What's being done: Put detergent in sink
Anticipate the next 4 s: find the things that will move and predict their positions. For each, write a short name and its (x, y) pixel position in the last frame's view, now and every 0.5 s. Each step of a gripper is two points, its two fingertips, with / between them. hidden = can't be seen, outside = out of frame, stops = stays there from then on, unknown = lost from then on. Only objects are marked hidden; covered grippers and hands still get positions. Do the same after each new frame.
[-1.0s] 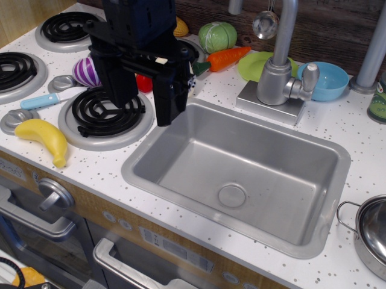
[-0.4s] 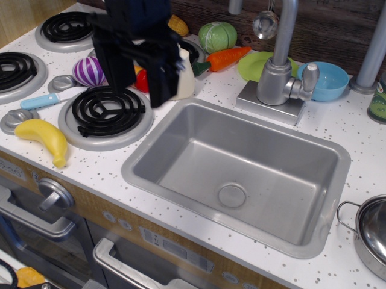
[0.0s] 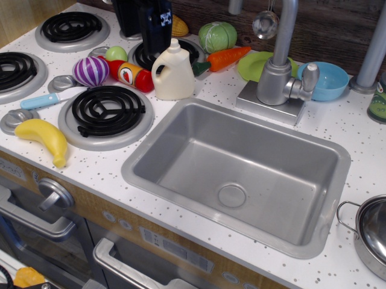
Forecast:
cream detergent jug: (174, 73) (174, 73) (174, 73) (174, 73) (174, 73) (174, 70) (173, 65) (187, 113) (185, 136)
black robot gripper: (130, 34)/(157, 53) (164, 21)/(176, 37) (180, 27)/(185, 40) (176, 43)/(180, 57) (173, 54)/(174, 66) (174, 54)/(174, 61) (181, 43)/(182, 51) (189, 86)/(190, 95) (185, 114)/(186, 123)

